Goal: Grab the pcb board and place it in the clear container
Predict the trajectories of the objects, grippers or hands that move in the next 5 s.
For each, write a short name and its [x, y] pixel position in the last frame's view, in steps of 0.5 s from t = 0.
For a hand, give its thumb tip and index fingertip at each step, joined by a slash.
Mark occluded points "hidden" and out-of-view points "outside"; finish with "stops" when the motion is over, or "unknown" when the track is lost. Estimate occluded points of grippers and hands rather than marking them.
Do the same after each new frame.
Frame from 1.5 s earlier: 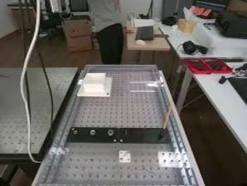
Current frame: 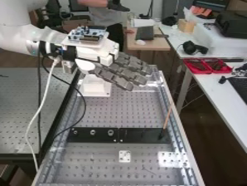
white and grey robot hand: [115, 74]/[150, 69] [116, 104]/[141, 100] [118, 124]/[135, 120] [122, 127]/[136, 123] [123, 130]/[135, 125] [124, 131]/[134, 127] [124, 132]/[134, 130] [124, 133]/[132, 132] [124, 133]/[129, 133] [125, 133]/[129, 132] [125, 125]/[129, 124]
human hand in black glove on the left: [122, 6]/[130, 9] [124, 15]/[131, 18] [127, 22]/[133, 24] [127, 24]/[135, 26] [128, 26]/[135, 28] [129, 27]/[135, 29] [129, 29]/[135, 30] [129, 30]/[134, 31] [129, 31]/[133, 31] [129, 30]/[133, 30] [128, 24]/[132, 23]

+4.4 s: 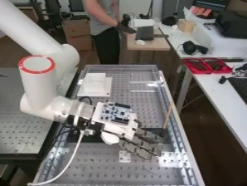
white and grey robot hand: [125, 133]/[129, 133] [126, 130]/[130, 129] [124, 102]/[128, 101] [131, 69]/[136, 68] [140, 76]/[144, 75] [146, 81]/[150, 80] [144, 81]/[150, 80] [142, 80]/[152, 78] [138, 77]/[154, 72] [129, 66]/[147, 59] [112, 54]/[133, 47]
human hand in black glove on the left: [129, 31]/[133, 31] [129, 27]/[133, 27] [128, 13]/[131, 13] [131, 10]/[134, 10] [132, 15]/[135, 15] [132, 18]/[135, 18] [131, 16]/[135, 16] [130, 15]/[135, 15] [129, 12]/[135, 12] [125, 5]/[131, 5] outside
bare human hand on the right: [126, 33]/[134, 32] [126, 34]/[134, 32] [126, 34]/[134, 32] [127, 33]/[134, 32] [126, 34]/[134, 32] [126, 34]/[134, 32] [129, 32]/[137, 31] [131, 31]/[139, 30] [131, 31]/[139, 30] [136, 34]/[143, 33] [137, 34]/[144, 32]

